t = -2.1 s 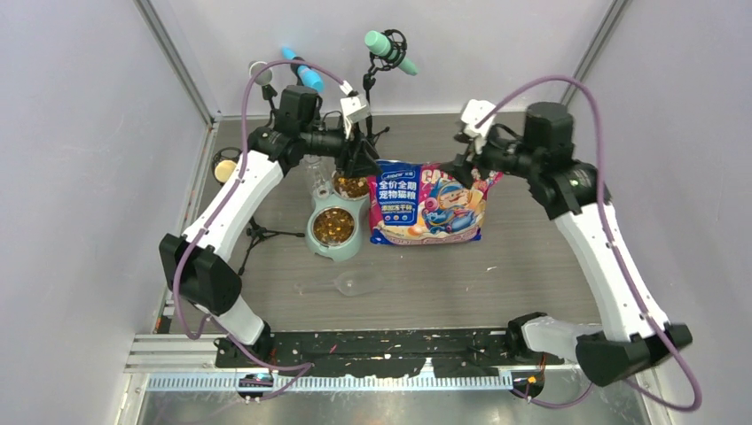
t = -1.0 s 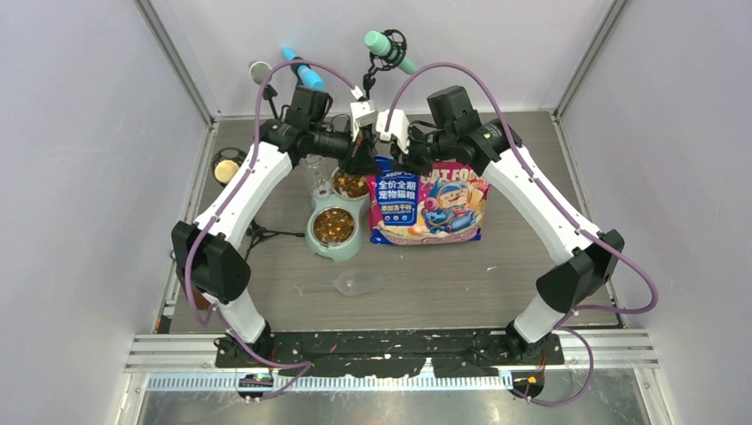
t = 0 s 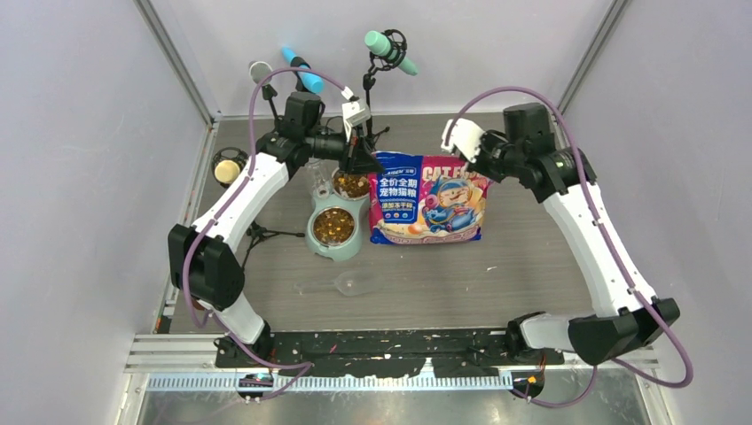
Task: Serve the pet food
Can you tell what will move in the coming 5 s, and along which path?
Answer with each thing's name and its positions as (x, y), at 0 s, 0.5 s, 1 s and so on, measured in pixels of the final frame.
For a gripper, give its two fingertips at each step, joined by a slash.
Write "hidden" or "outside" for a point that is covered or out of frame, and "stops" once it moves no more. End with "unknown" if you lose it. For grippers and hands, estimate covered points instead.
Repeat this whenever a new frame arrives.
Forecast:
pink and blue cat food bag: (429, 198) (431, 199) (431, 200) (431, 200) (431, 200) (434, 200) (445, 194) (457, 182) (462, 176) stops
robot's left gripper: (384, 168)/(384, 168) (378, 165)/(380, 171) (353, 134)/(370, 150) (340, 164)/(351, 166) (357, 209)/(365, 209) (372, 230)/(381, 231) (395, 235)/(405, 237) (425, 236)/(434, 239) (400, 208)/(416, 216) (407, 153)/(430, 168) (427, 169)/(445, 182)
robot's right gripper: (478, 160)/(478, 159) (534, 154)/(534, 154) (523, 174)/(529, 175) (521, 208)/(524, 210) (497, 217)/(500, 219) (473, 227)/(475, 228) (479, 208)/(481, 210) (493, 176)/(495, 178) (506, 161)/(513, 166) (518, 151)/(535, 160) (518, 151)/(537, 159)

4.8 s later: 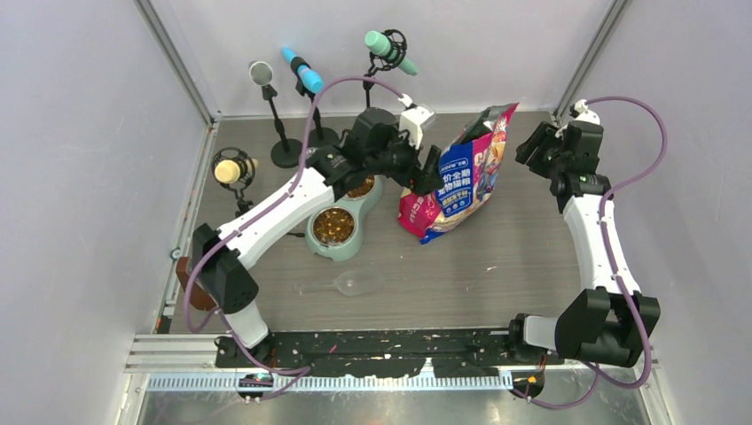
pink and blue cat food bag: (461, 176) (458, 179) (447, 189) (435, 195) stops
robot's left gripper: (421, 167)/(444, 184) (435, 174)/(436, 175) (414, 181)/(414, 182) (404, 162)/(411, 179) (407, 165)/(410, 173) (403, 169)/(403, 169) (396, 167)/(396, 167) (394, 164)/(396, 171) (399, 170)/(399, 175) (396, 174)/(396, 175) (394, 173)/(394, 174)
robot's right gripper: (518, 151)/(537, 160) (522, 146)/(542, 154) (506, 138)/(529, 134) (442, 157)/(459, 123) (430, 160)/(437, 130) (434, 163)/(437, 138) (441, 154)/(442, 143) (440, 157)/(441, 142) (423, 168)/(421, 148) (417, 172)/(415, 161) (432, 162)/(432, 161)

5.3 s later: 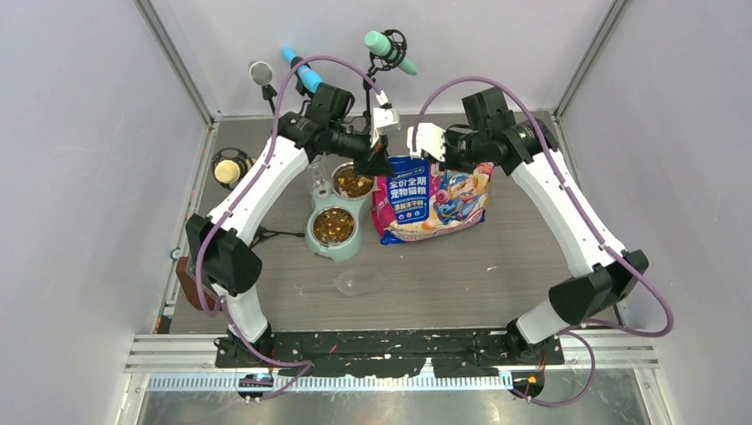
robot's right gripper: (444, 161)/(444, 160) (470, 153)/(470, 153) (510, 146)/(510, 146) (531, 142)/(548, 121) (456, 152)/(470, 117) (406, 163)/(407, 136) (399, 167)/(399, 154) (404, 161)/(404, 160) (423, 158)/(423, 157) (456, 155)/(456, 155) (479, 151)/(479, 150)

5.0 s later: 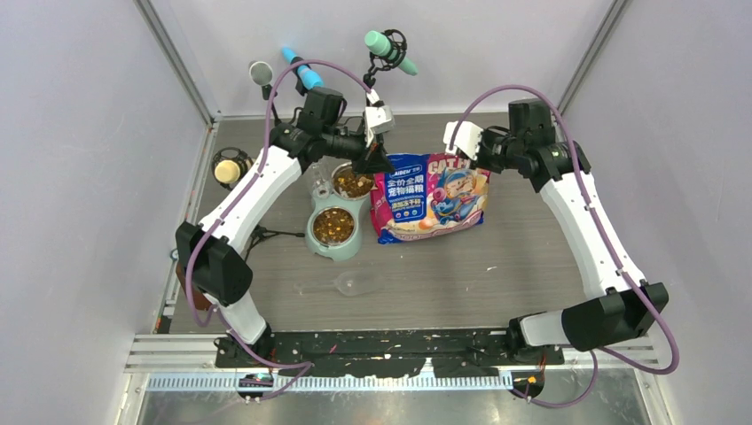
robot's left gripper: (393, 168)/(393, 168) (383, 171)/(383, 171) (378, 164)/(382, 179) (380, 165)/(385, 182) (381, 166)/(385, 178) (385, 168)/(387, 174) (384, 170)/(385, 171) (384, 169)/(384, 169) (385, 169)/(385, 169) (385, 172)/(385, 172) (380, 167)/(384, 184)
robot's right gripper: (474, 152)/(474, 152) (559, 144)/(559, 143) (521, 149)/(541, 122) (431, 170)/(439, 136) (395, 163)/(396, 148) (396, 168)/(395, 155) (399, 164)/(399, 163) (418, 161)/(418, 160) (458, 159)/(458, 158) (509, 151)/(509, 150) (535, 142)/(546, 130)

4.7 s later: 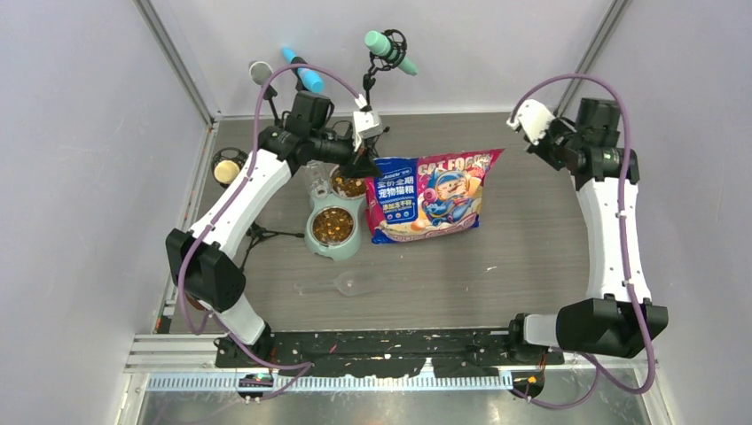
robot's right gripper: (540, 145)/(540, 145) (516, 144)/(537, 122) (419, 171)/(426, 143) (393, 169)/(394, 152) (395, 169)/(394, 160) (394, 165)/(394, 164) (405, 161)/(405, 160) (435, 155)/(435, 154) (470, 153)/(470, 152) (500, 150)/(500, 149) (540, 133)/(543, 130)

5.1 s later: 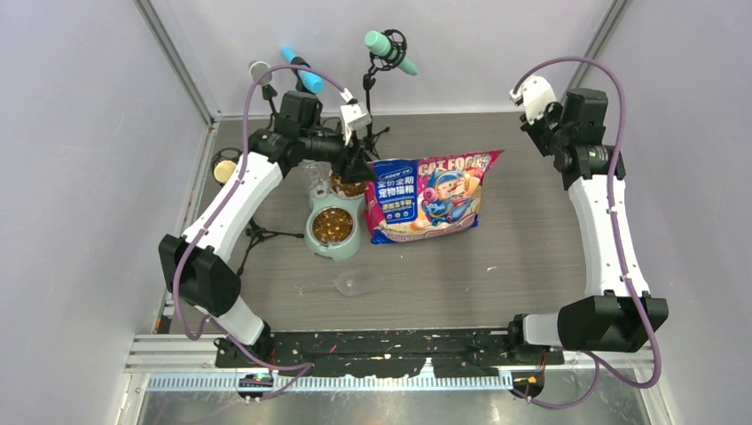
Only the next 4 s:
pink and blue cat food bag: (427, 197) (427, 197) (427, 197) (427, 197) (429, 197) (444, 193) (456, 190) stops
robot's left gripper: (373, 164)/(378, 177) (343, 148)/(358, 157) (346, 176)/(358, 178) (351, 213)/(361, 213) (364, 221)/(372, 220) (385, 221)/(391, 221) (396, 214)/(404, 214) (352, 221)/(383, 223) (295, 228)/(331, 231)
robot's right gripper: (539, 131)/(544, 128) (544, 150)/(551, 153) (526, 209)/(531, 213) (518, 209)/(522, 213) (519, 205)/(524, 209) (519, 204)/(524, 208) (525, 201)/(531, 205) (532, 201)/(551, 214) (553, 190)/(592, 212)

